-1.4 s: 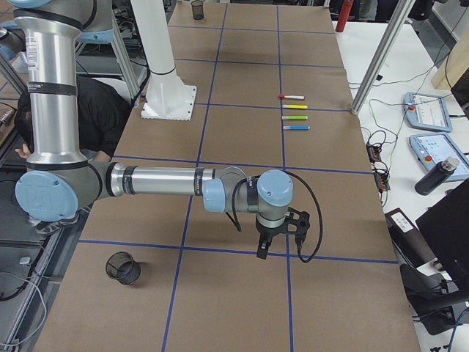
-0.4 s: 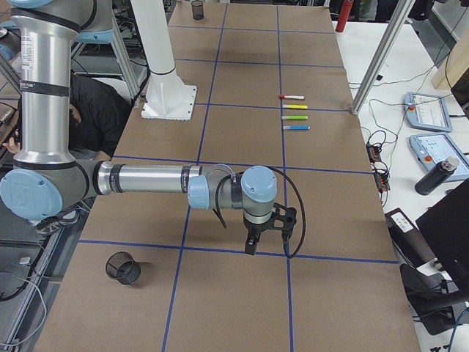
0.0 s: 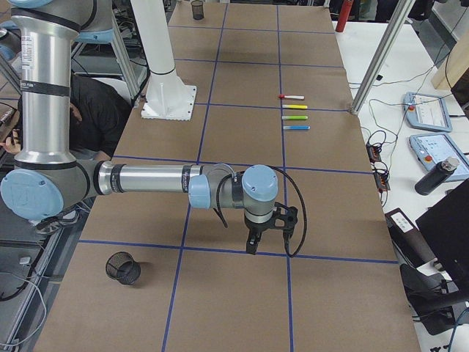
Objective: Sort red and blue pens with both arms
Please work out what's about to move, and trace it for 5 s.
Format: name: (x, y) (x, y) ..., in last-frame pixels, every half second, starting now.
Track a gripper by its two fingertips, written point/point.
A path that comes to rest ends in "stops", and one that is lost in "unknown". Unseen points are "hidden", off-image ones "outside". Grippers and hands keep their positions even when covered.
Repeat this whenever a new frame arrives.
robot's left gripper: outside/(265, 2) outside/(264, 3) outside/(265, 4) outside/(274, 5) (288, 4)/(287, 11) (300, 23)/(297, 30) (294, 50)/(294, 58) (288, 75)/(289, 83) (284, 89)/(284, 98) (284, 93)/(284, 100) (284, 95)/(284, 100)
robot's right gripper: (261, 224)/(254, 249) (262, 222)/(256, 248) (269, 217)/(264, 242) (274, 209)/(270, 234) (283, 196)/(284, 221) (297, 181)/(299, 203) (305, 157)/(308, 177) (304, 140)/(306, 157) (301, 132)/(302, 149) stops

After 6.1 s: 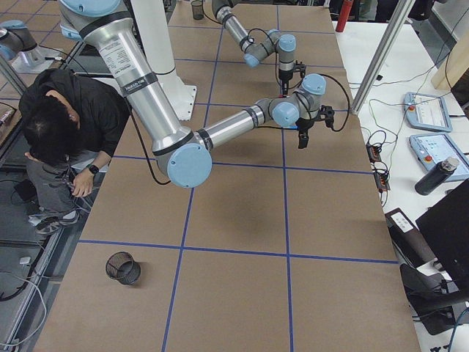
white pen with red cap: (292, 97) (300, 83) (308, 69) (316, 55) stops
robot's left gripper: (284, 97)/(284, 100) (287, 94)/(288, 96) (302, 76)/(303, 78) (308, 58)/(308, 59) stops
robot's right gripper: (299, 131)/(301, 148) (299, 130)/(301, 147) (299, 116)/(300, 132) (293, 104)/(295, 118) (290, 113)/(292, 125) (290, 123)/(291, 132) (288, 125)/(290, 133) (288, 125)/(290, 133) (288, 127)/(290, 132) stops

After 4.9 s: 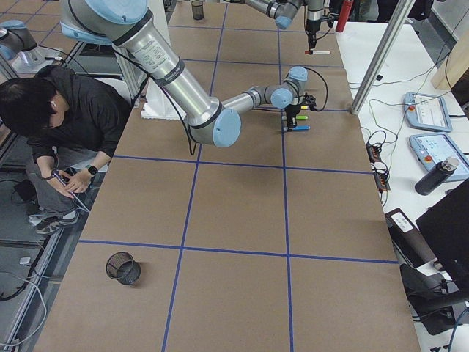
blue pen: (296, 128) (305, 120) (316, 127) (321, 147) (313, 178) (298, 212) (283, 241) (257, 237) (221, 233) (184, 231) (157, 235)
white pen with red cap: (317, 53) (317, 52) (320, 40) (322, 20) hidden hidden hidden hidden hidden hidden hidden
robot's left gripper: (309, 55)/(309, 56) (309, 55)/(310, 56) (312, 46)/(312, 47) (314, 24)/(314, 25) (311, 8)/(310, 10) outside outside outside outside outside outside
robot's right gripper: (289, 129)/(289, 131) (296, 120)/(297, 123) (306, 125)/(307, 127) (312, 147)/(314, 150) (314, 178)/(316, 180) (300, 215)/(303, 217) (273, 241)/(276, 245) (252, 239)/(253, 243) (207, 214)/(206, 219) (168, 218)/(166, 223) (143, 230)/(140, 235)

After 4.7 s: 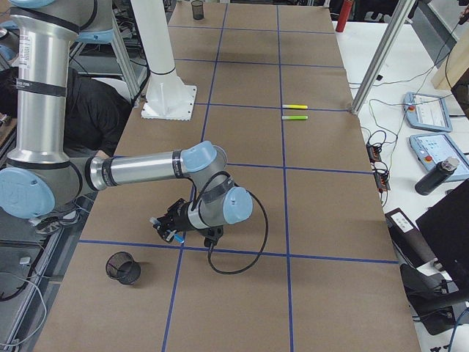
blue pen: (167, 230) (148, 239) (129, 248) (116, 253) (110, 253) (107, 255) (115, 260) (123, 264) stops
robot's right gripper: (155, 223)/(153, 228) (134, 236)/(130, 241) (122, 244)/(118, 248) (112, 244)/(108, 249) (103, 244)/(98, 248) (102, 246)/(97, 250) (109, 250)/(98, 259) (133, 259)/(111, 281) (164, 273)/(144, 298) (212, 283)/(196, 310) (247, 273)/(234, 302)

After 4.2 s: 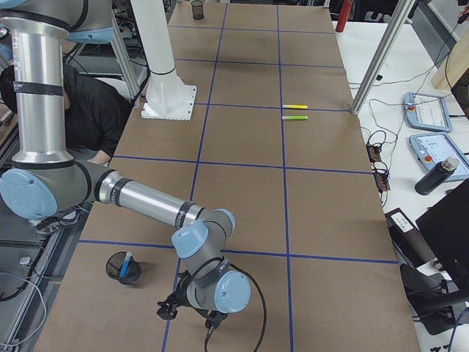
robot's left gripper: outside outside outside outside outside outside outside outside outside outside outside/(199, 1)
robot's right gripper: (179, 277)/(161, 303) (228, 282)/(213, 310) (252, 269)/(240, 298) (265, 257)/(253, 285) (267, 252)/(255, 279) (269, 249)/(256, 276) (269, 245)/(257, 272) stops

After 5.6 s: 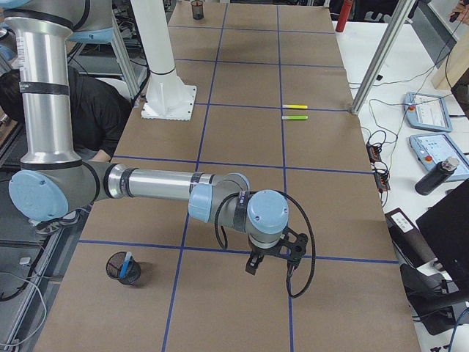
robot's left gripper: outside outside outside outside outside outside stops
robot's right gripper: (267, 238)/(255, 265) (269, 231)/(258, 258) (265, 228)/(256, 256) (263, 231)/(255, 257) (262, 228)/(256, 253) (264, 217)/(258, 241) (268, 213)/(263, 237) stops

